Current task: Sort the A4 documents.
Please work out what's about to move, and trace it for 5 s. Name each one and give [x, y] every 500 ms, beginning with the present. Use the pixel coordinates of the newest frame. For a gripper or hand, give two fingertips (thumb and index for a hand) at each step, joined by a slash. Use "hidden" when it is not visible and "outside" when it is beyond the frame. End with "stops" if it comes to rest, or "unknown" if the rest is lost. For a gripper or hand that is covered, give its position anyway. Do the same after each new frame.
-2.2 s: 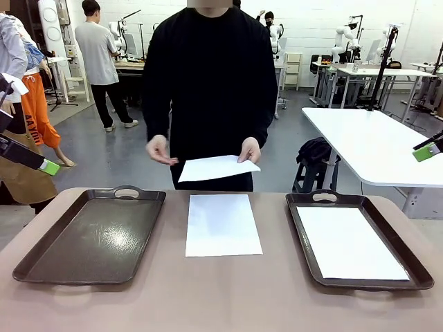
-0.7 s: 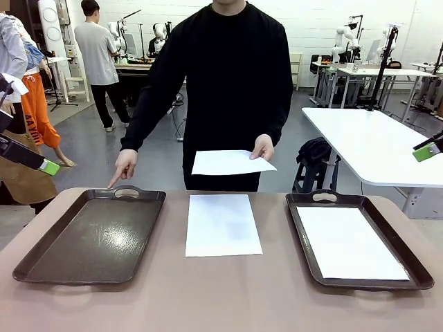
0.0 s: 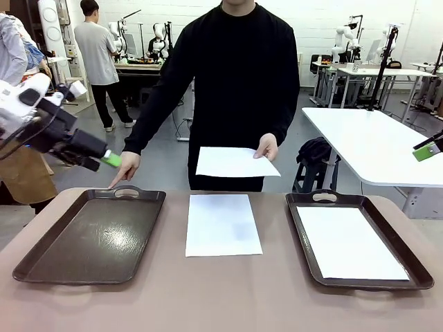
white A4 sheet: [234, 162] [228, 164] [226, 164] [226, 164] [226, 163] [225, 162] [224, 161] [224, 161] [224, 160] [224, 163] [215, 171]
hand on the right: [254, 158]/[262, 160] [251, 158]/[260, 160] [249, 158]/[259, 160] [248, 158]/[258, 160] [248, 158]/[258, 160] [248, 157]/[257, 160] [247, 156]/[257, 159] [247, 155]/[257, 158] [247, 154]/[256, 158] [252, 156]/[256, 162] [257, 179]/[261, 182]
robot's left gripper: [116, 164]/[98, 168] [164, 151]/[147, 169] [187, 152]/[170, 174] [201, 149]/[188, 173] [206, 145]/[197, 171] [207, 143]/[201, 169] [209, 147]/[206, 168] [209, 153]/[208, 161] [208, 152]/[208, 153] stops

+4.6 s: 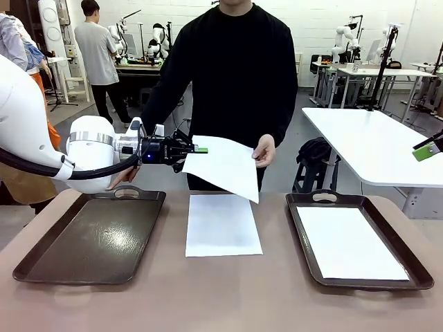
white A4 sheet: [224, 164] [213, 173] [215, 171] [191, 182] [149, 198] [121, 216] [103, 233] [100, 226] [104, 228] stops
hand on the left: [129, 181]/[107, 190] [132, 182]/[108, 190] [132, 182]/[109, 190] [131, 182]/[111, 189] [131, 181]/[113, 188] [132, 181]/[114, 186] stops
hand on the right: [253, 156]/[256, 163] [258, 185]/[262, 187] [267, 185]/[271, 187] stops
robot's left gripper: [207, 151]/[207, 151] [207, 152]/[207, 152] [207, 152]/[207, 152] [184, 166]/[183, 166] [149, 185]/[149, 185] [112, 198]/[112, 198] [95, 219]/[95, 219] [90, 212]/[90, 212] [94, 217]/[94, 217] [97, 216]/[93, 217] [102, 211]/[86, 219]

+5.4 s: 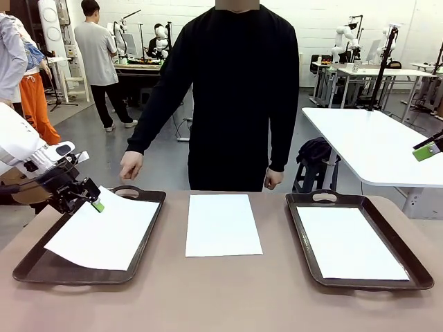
hand on the left: [132, 178]/[122, 177] [161, 176]/[154, 177] [186, 181]/[181, 180] stops
robot's left gripper: [102, 209]/[81, 217] [100, 209]/[77, 217] [97, 208]/[73, 217] [93, 204]/[67, 211] [93, 205]/[67, 212] [93, 205]/[67, 212] [93, 205]/[67, 212] [122, 173]/[100, 171] [114, 146]/[103, 142] [102, 137]/[97, 128] [101, 139]/[91, 134]

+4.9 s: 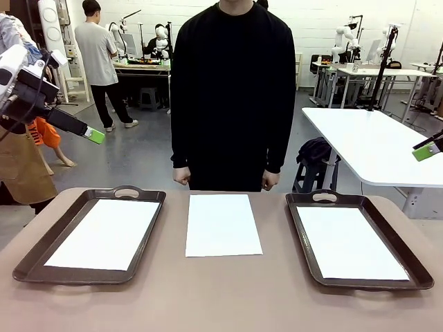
white A4 sheet: [222, 225] [222, 225] [222, 225] [222, 225] [222, 224] [221, 223] [224, 213] [217, 185] [213, 164] [216, 160] [223, 161]
hand on the left: [186, 184]/[181, 182] [186, 184]/[181, 184] [189, 185]/[183, 190] [195, 190]/[187, 199] [197, 191]/[189, 197] [199, 192]/[192, 194] [195, 184]/[192, 186] [190, 167]/[187, 170] [190, 155]/[186, 158] [196, 151]/[191, 155] [201, 151]/[195, 154]
hand on the right: [262, 187]/[267, 189] [260, 187]/[264, 189] [254, 185]/[259, 191] [244, 181]/[249, 195] [242, 180]/[246, 194] [239, 180]/[243, 192] [246, 178]/[250, 188] [240, 166]/[246, 171] [238, 157]/[246, 159] [242, 155]/[251, 158] [246, 155]/[254, 158]

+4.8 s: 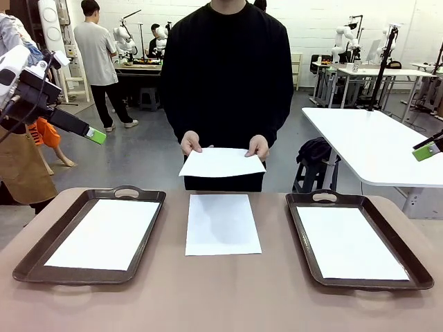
white A4 sheet: [222, 163] [223, 159] [223, 156] [219, 151] [215, 143] [218, 139] [221, 134] [223, 130] [222, 130] [221, 134] [218, 138]
hand on the left: [201, 151]/[195, 154] [201, 150]/[196, 153] [201, 148]/[196, 152] [198, 145]/[193, 149] [194, 139]/[192, 146] [193, 133]/[195, 141] [195, 128]/[198, 132] [196, 123]/[199, 124] [192, 125]/[199, 130] [192, 130]/[194, 136] [190, 135]/[187, 140]
hand on the right: [246, 156]/[254, 158] [246, 154]/[254, 157] [246, 153]/[254, 156] [244, 149]/[251, 153] [243, 144]/[245, 149] [245, 140]/[240, 145] [249, 132]/[237, 138] [251, 125]/[235, 132] [253, 124]/[235, 132] [250, 130]/[243, 137] [246, 135]/[245, 142]

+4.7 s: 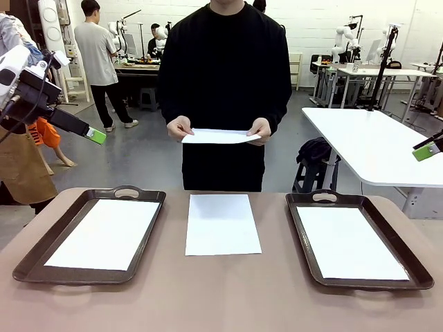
white A4 sheet: [220, 136] [217, 139] [214, 141] [223, 142] [231, 143] [233, 143] [231, 142] [229, 140] [226, 139] [224, 138] [219, 138]
hand on the left: [193, 133]/[190, 138] [188, 137]/[186, 141] [183, 140]/[182, 145] [166, 155]/[157, 162] [150, 171]/[131, 180] [144, 177]/[122, 188] stops
hand on the right: [247, 134]/[248, 140] [246, 136]/[242, 143] [245, 137]/[236, 145] [251, 141]/[244, 148] [258, 144]/[252, 150] [260, 145]/[254, 150] [259, 144]/[252, 149] [258, 143]/[251, 148] [257, 142]/[249, 147] [253, 142]/[246, 147] [251, 142]/[242, 147]
robot's left gripper: [102, 139]/[92, 134] [102, 139]/[92, 134] [102, 139]/[92, 134] [102, 139]/[92, 134] [102, 139]/[92, 134] [102, 139]/[92, 134] [100, 138]/[89, 133] [110, 129]/[96, 135] [143, 124]/[131, 143] [173, 131]/[163, 156] [176, 115]/[168, 143]

